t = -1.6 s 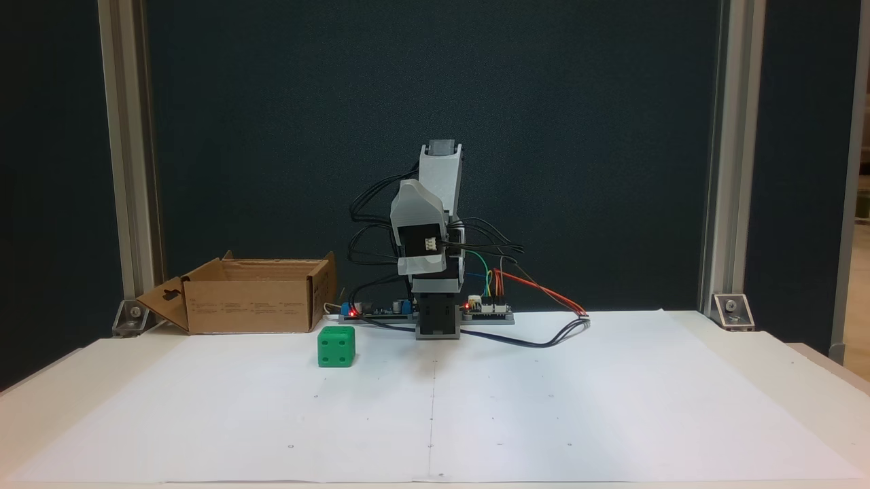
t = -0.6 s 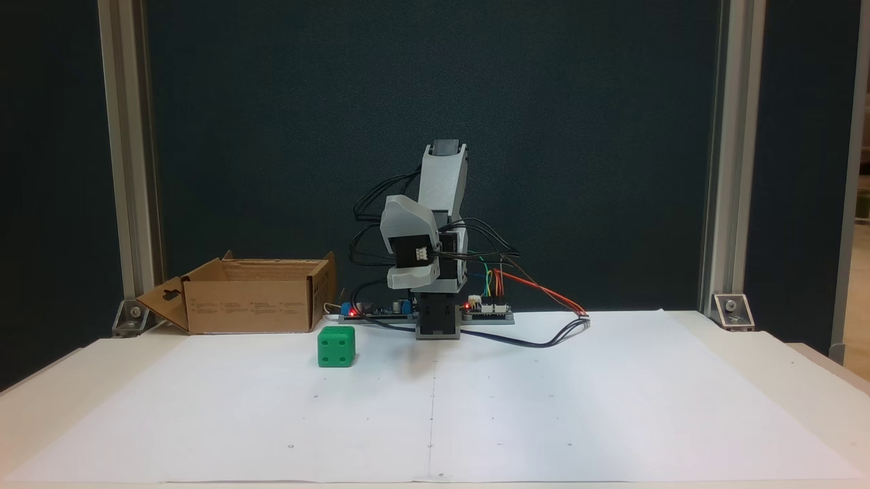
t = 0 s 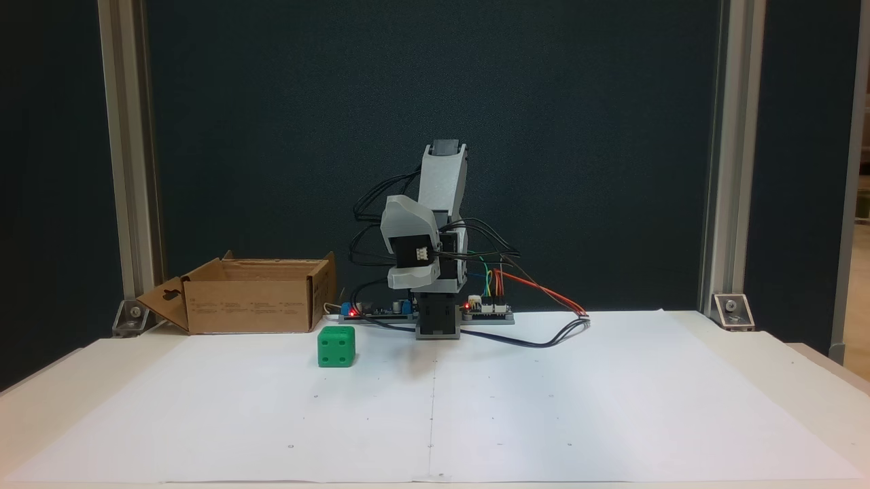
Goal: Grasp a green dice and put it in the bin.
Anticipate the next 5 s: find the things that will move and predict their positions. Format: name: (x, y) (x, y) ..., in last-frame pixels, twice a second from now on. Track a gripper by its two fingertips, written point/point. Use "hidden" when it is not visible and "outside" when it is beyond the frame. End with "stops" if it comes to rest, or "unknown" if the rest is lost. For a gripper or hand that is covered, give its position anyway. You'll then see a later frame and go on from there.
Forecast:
grey robot gripper: (394, 198)/(397, 212) (394, 197)/(396, 210) (393, 195)/(396, 209) (386, 195)/(391, 222) (350, 196)/(368, 274) (331, 213)/(364, 264) (350, 252)/(377, 261) (349, 252)/(363, 255) (346, 268)/(355, 265) (337, 284)/(352, 280) (334, 302)/(351, 297)

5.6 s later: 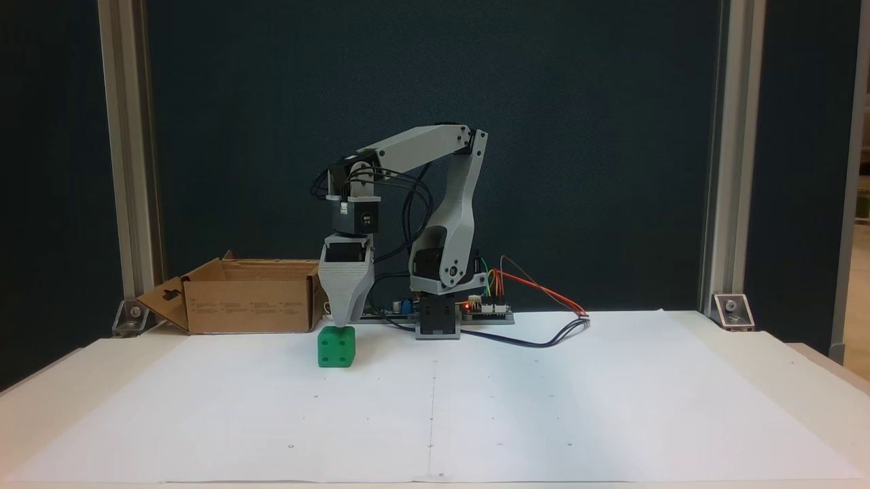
green dice: (336, 346) (336, 346) (336, 346) (336, 346) (336, 346) (337, 345) (330, 329) (319, 241) (283, 200) (268, 228) hidden
grey robot gripper: (340, 326)/(353, 318) (337, 330)/(352, 320) (336, 339)/(350, 328) (334, 351)/(347, 339) (333, 361)/(345, 347) (334, 363)/(345, 349) (324, 347)/(340, 334) (304, 254)/(334, 252) (260, 207)/(301, 215) (249, 236)/(288, 240) (227, 247)/(275, 255)

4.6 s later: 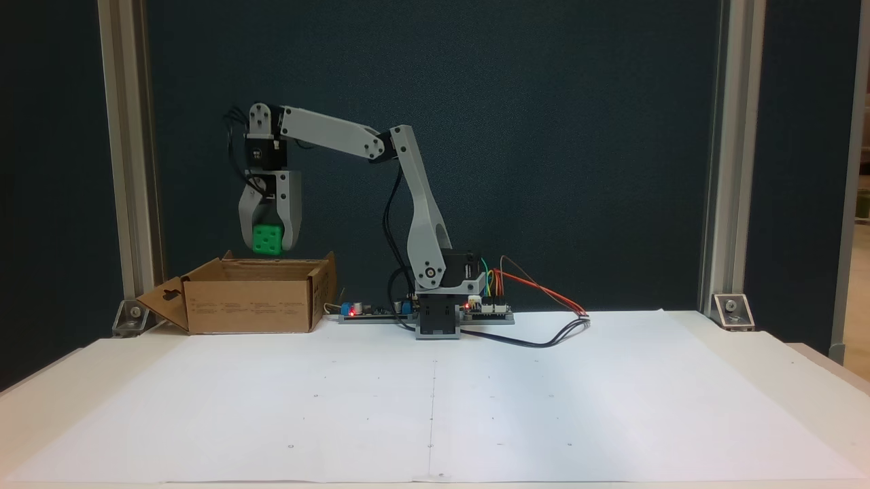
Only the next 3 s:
grey robot gripper: (250, 247)/(288, 250) (219, 246)/(270, 257) (195, 177)/(250, 223) (298, 202)/(336, 261) (390, 260)/(411, 310) (402, 231)/(412, 295) (408, 186)/(411, 222)

